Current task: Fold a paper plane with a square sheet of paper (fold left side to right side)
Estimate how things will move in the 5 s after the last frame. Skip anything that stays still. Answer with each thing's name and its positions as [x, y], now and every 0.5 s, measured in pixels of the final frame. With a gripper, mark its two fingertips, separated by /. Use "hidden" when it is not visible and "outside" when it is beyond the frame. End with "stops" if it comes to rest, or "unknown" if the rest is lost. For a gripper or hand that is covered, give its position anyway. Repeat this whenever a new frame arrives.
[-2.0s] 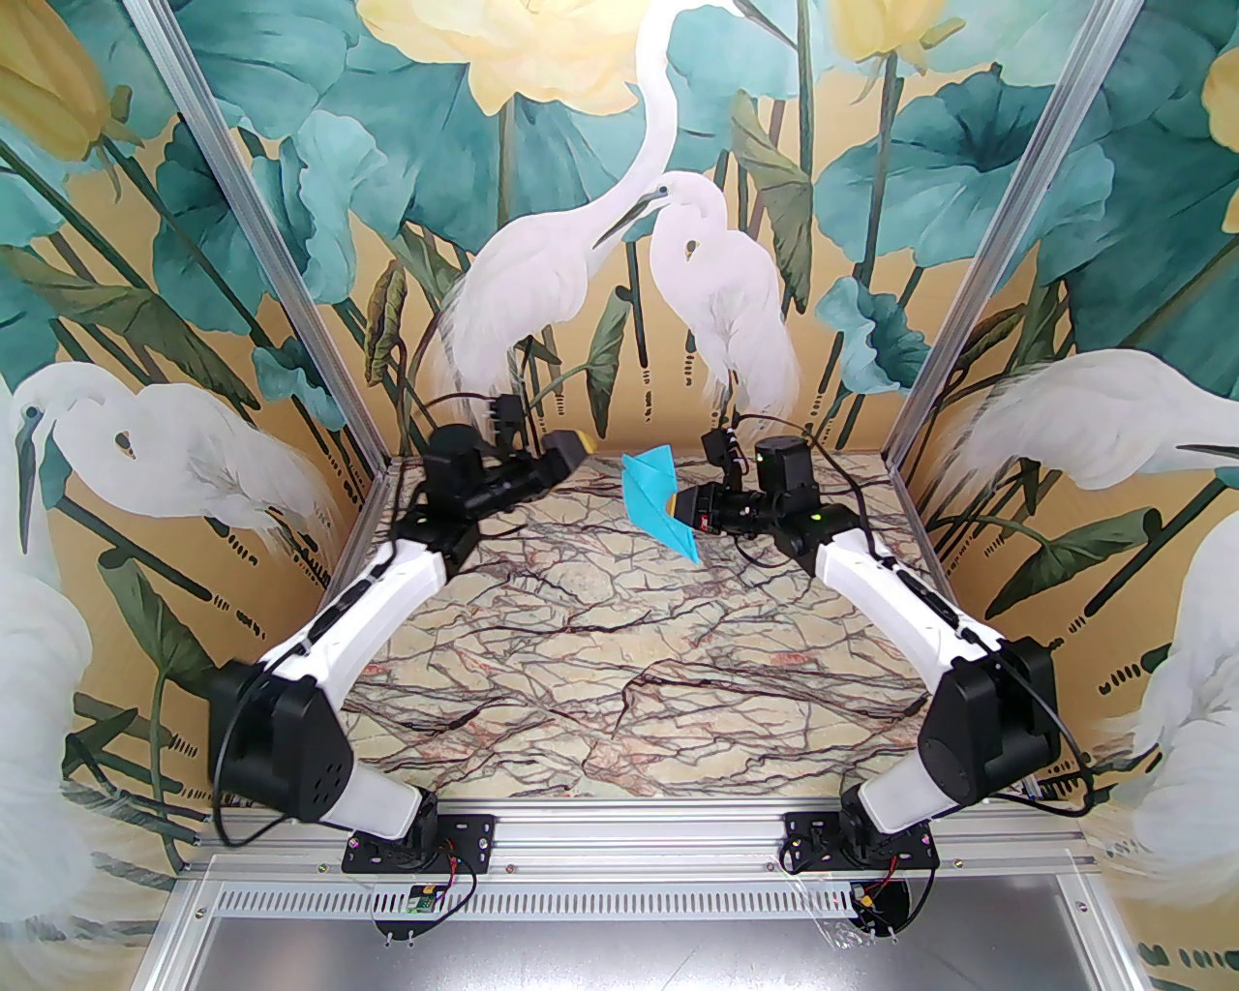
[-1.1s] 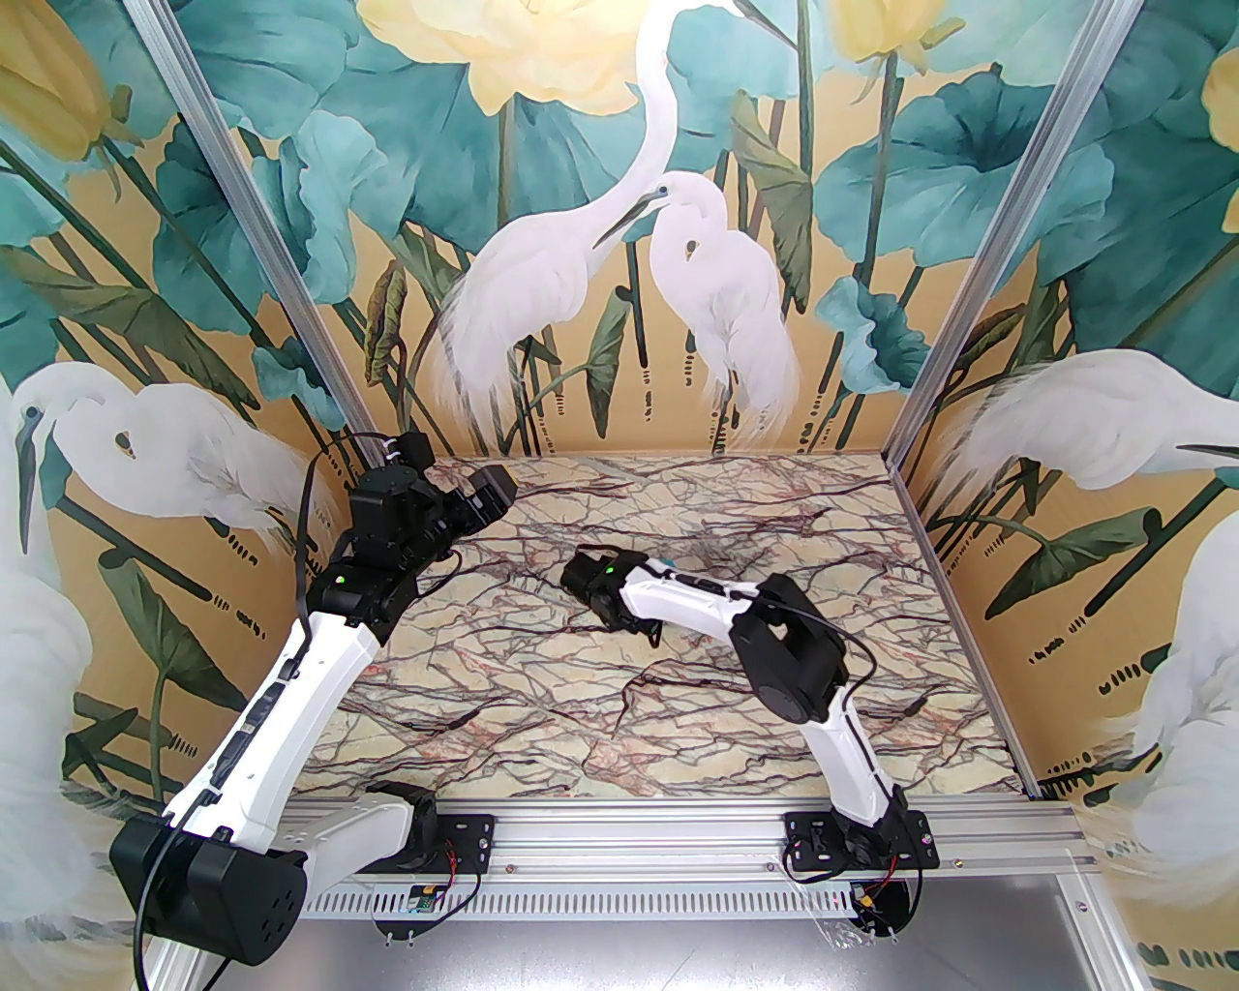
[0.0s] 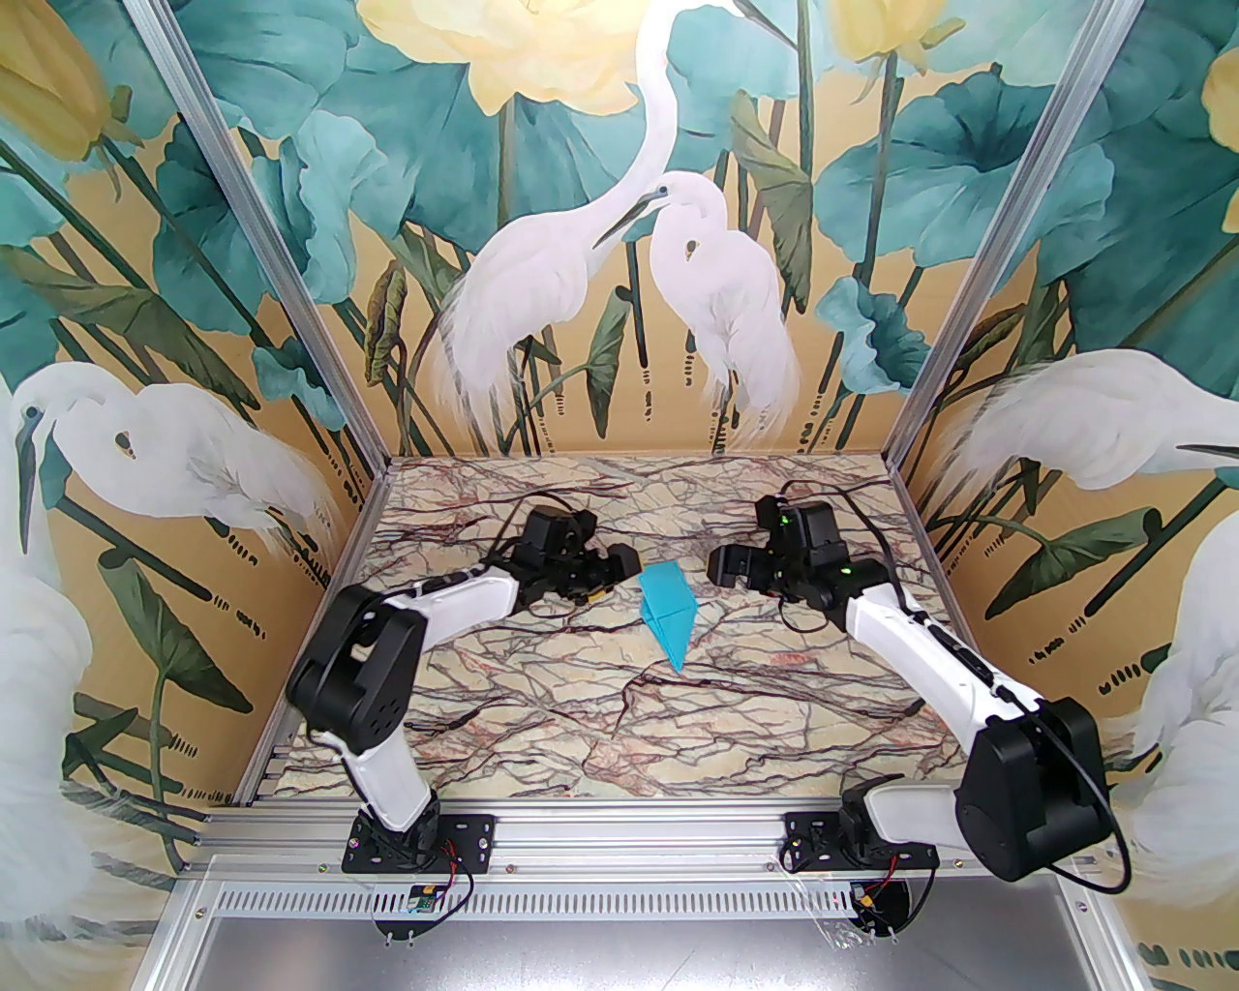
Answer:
left gripper: [614, 592]/[635, 567] [636, 588]/[646, 572] [655, 584]/[655, 577] [657, 581]/[657, 576] [660, 579]/[660, 575] [660, 582]/[660, 578] [649, 576]/[649, 571] [670, 628]/[671, 622] [694, 686]/[696, 681] [681, 689]/[685, 685] [668, 687]/[673, 682]
right gripper: [710, 575]/[710, 567] [707, 573]/[707, 565] [704, 574]/[702, 565] [699, 590]/[691, 576] [695, 606]/[679, 586] [700, 606]/[686, 590] [702, 607]/[689, 593] [703, 610]/[690, 596] [704, 611]/[691, 598] [703, 610]/[690, 597] [712, 601]/[696, 585]

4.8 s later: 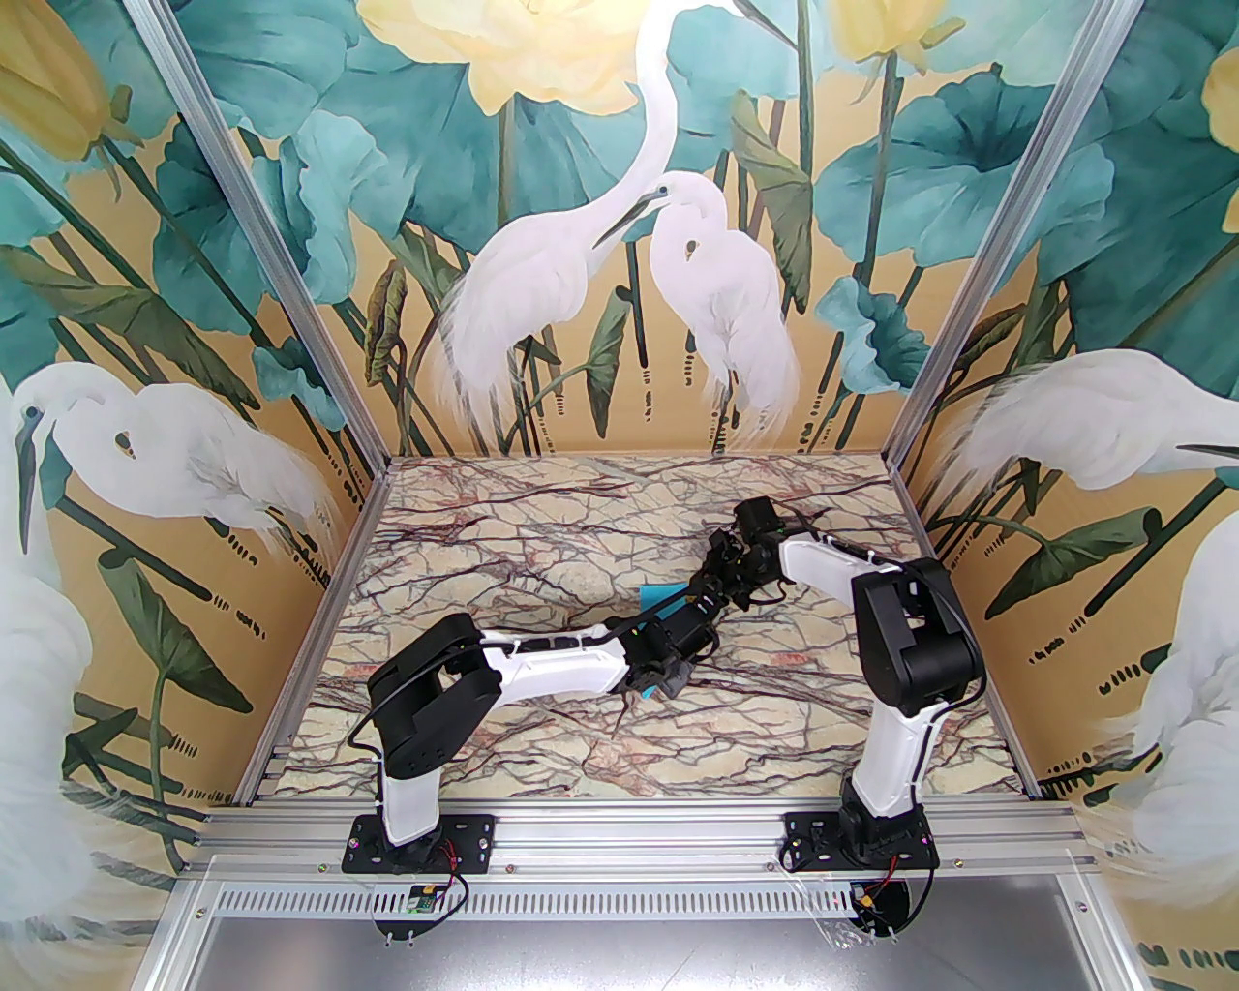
blue paper sheet: [666, 633] [659, 628] [656, 621] [663, 608] [670, 596] stops
left gripper: [674, 691]/[678, 687] [659, 680]/[667, 673] [649, 666]/[659, 657] [660, 638]/[666, 630] [672, 610]/[672, 604] [667, 608]/[667, 604] [666, 608]/[666, 604] [658, 616]/[664, 602] [647, 614]/[656, 596] [649, 601]/[659, 582] [655, 590]/[661, 576]
right gripper: [703, 610]/[689, 596] [726, 588]/[706, 569] [742, 574]/[718, 551] [724, 588]/[704, 568] [707, 602]/[691, 584] [697, 601]/[676, 584] [687, 594]/[668, 579] stops

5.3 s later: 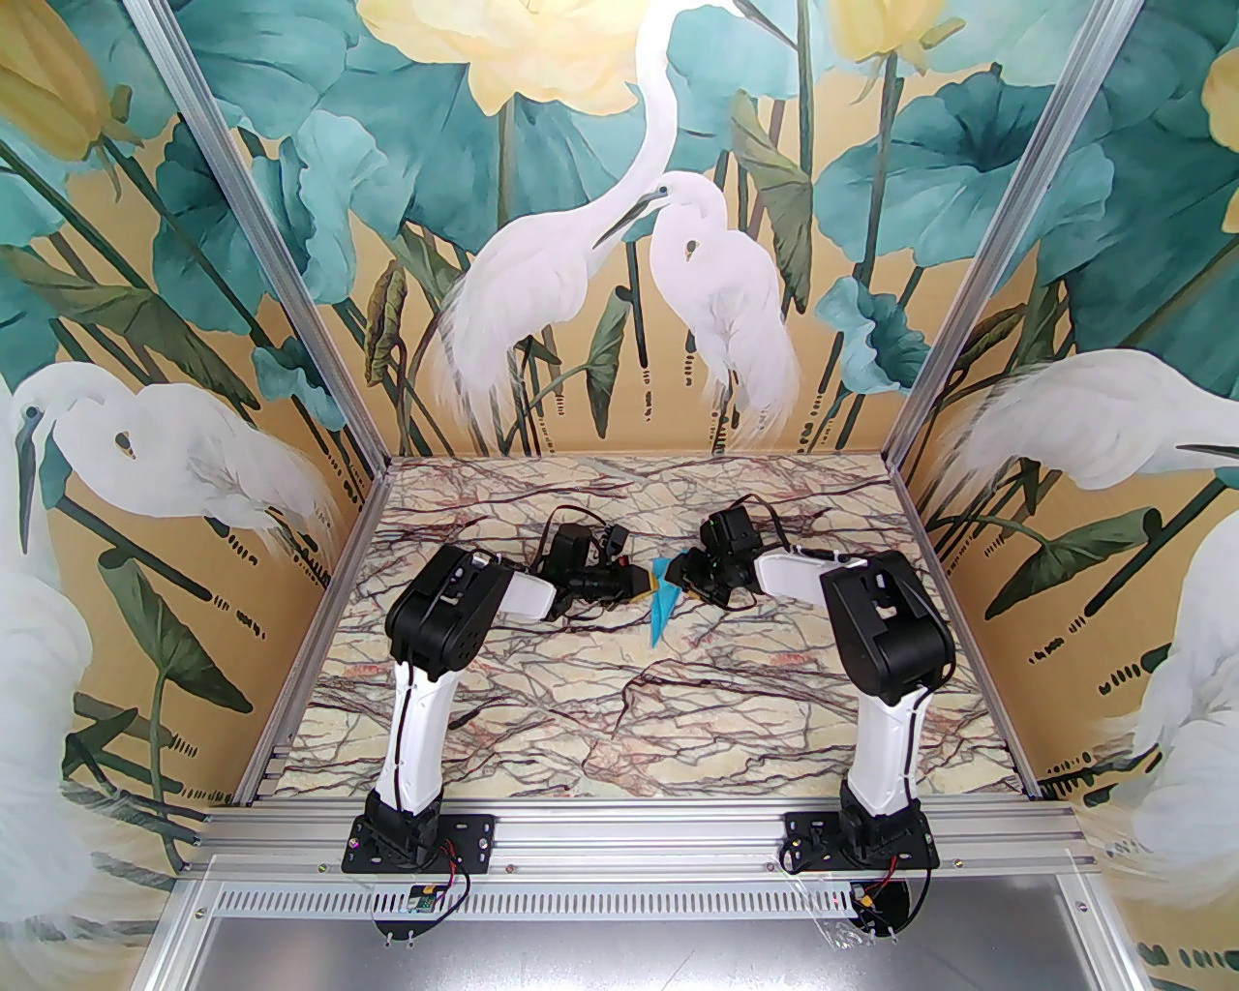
left gripper: [658, 586]/[658, 581] [656, 583]/[656, 577] [657, 581]/[657, 576] [658, 581]/[658, 575] [658, 581]/[658, 575] [645, 582]/[645, 576] [661, 592]/[661, 586] [677, 600]/[677, 594] [676, 603]/[676, 597] stops

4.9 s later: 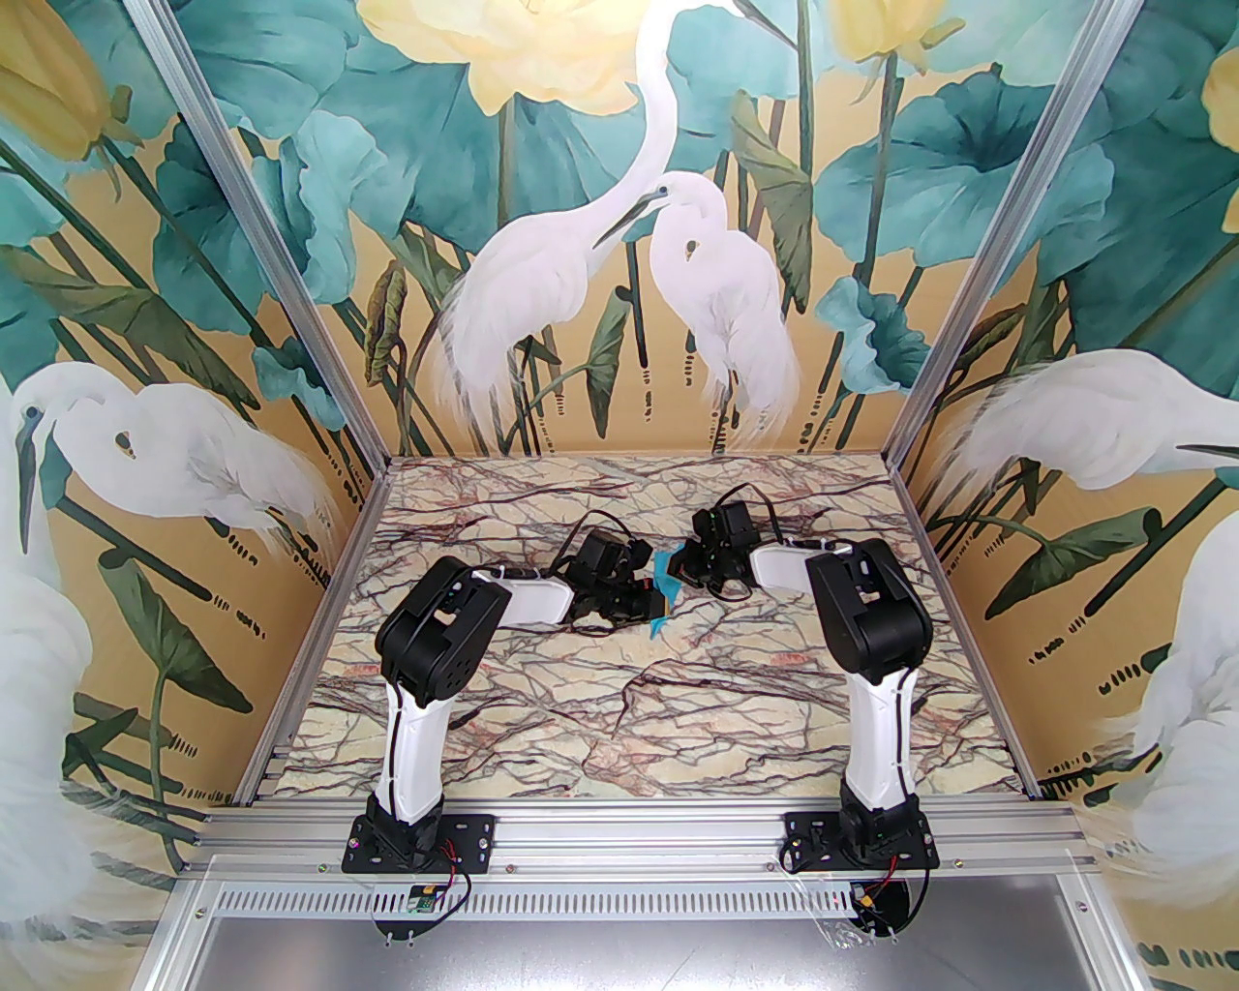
right gripper: [681, 583]/[666, 569] [681, 583]/[666, 569] [679, 586]/[667, 575] [676, 590]/[667, 581] [675, 589]/[670, 581] [681, 577]/[677, 570] [691, 557]/[687, 552] [704, 543]/[700, 537] [684, 565]/[680, 558] [665, 583]/[661, 576] [664, 583]/[660, 577]

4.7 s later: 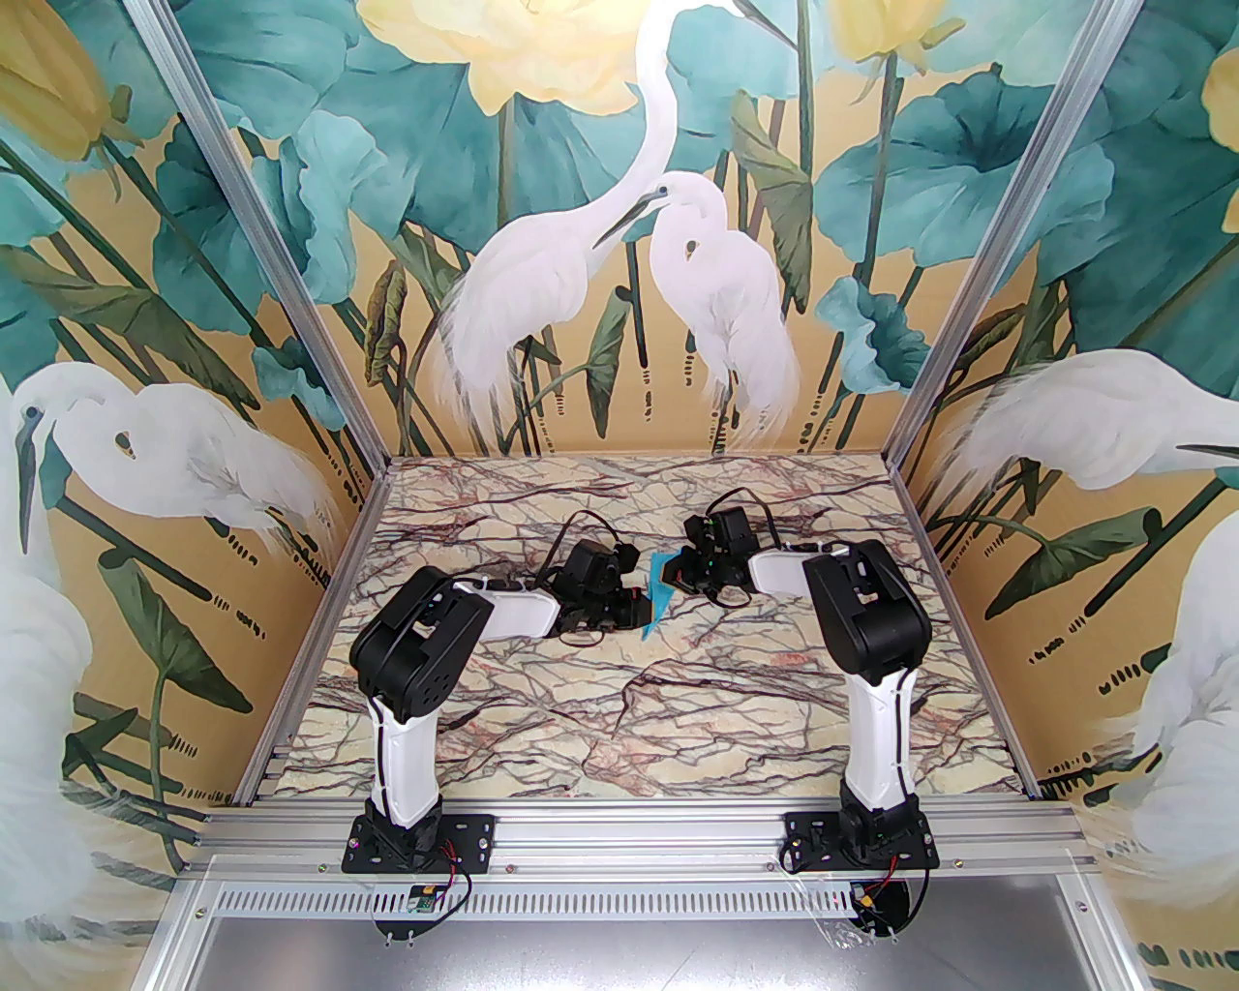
left gripper: [656, 616]/[656, 610] [672, 614]/[672, 608] [662, 625]/[662, 619] [660, 627]/[660, 621] [652, 636]/[652, 631] [644, 635]/[644, 629] [672, 609]/[672, 603] [665, 621]/[665, 615] [655, 622]/[655, 616] [618, 587]/[617, 581] [586, 559]/[584, 553]

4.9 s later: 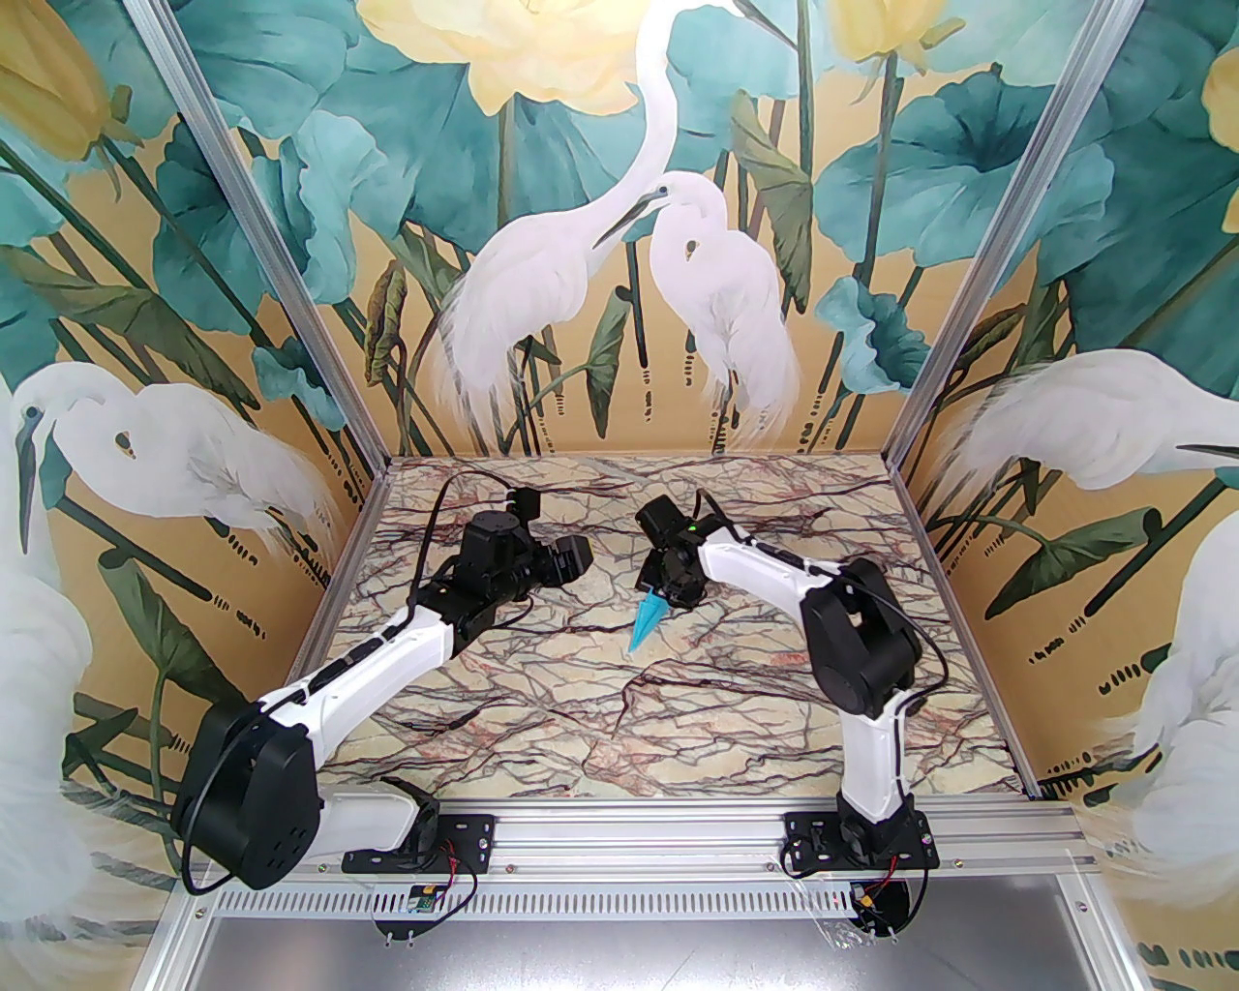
blue paper sheet: [656, 602] [639, 583] [641, 587] [672, 627] [678, 635] [679, 628] [679, 596] [679, 563] stops
left gripper: [589, 559]/[587, 554] [576, 556]/[574, 550] [568, 554]/[566, 548] [566, 554]/[564, 548] [565, 554]/[563, 548] [566, 555]/[564, 550] [567, 554]/[565, 549] [569, 554]/[567, 548] [569, 556]/[567, 550] [570, 556]/[568, 550] [552, 544]/[549, 538]
right gripper: [654, 594]/[645, 586] [643, 578]/[636, 572] [653, 585]/[648, 578] [693, 623]/[689, 616] [672, 633]/[665, 624] [674, 649]/[661, 641] [677, 611]/[665, 605] [679, 573]/[670, 569] [693, 572]/[670, 569] [703, 566]/[671, 563] [721, 553]/[698, 544]

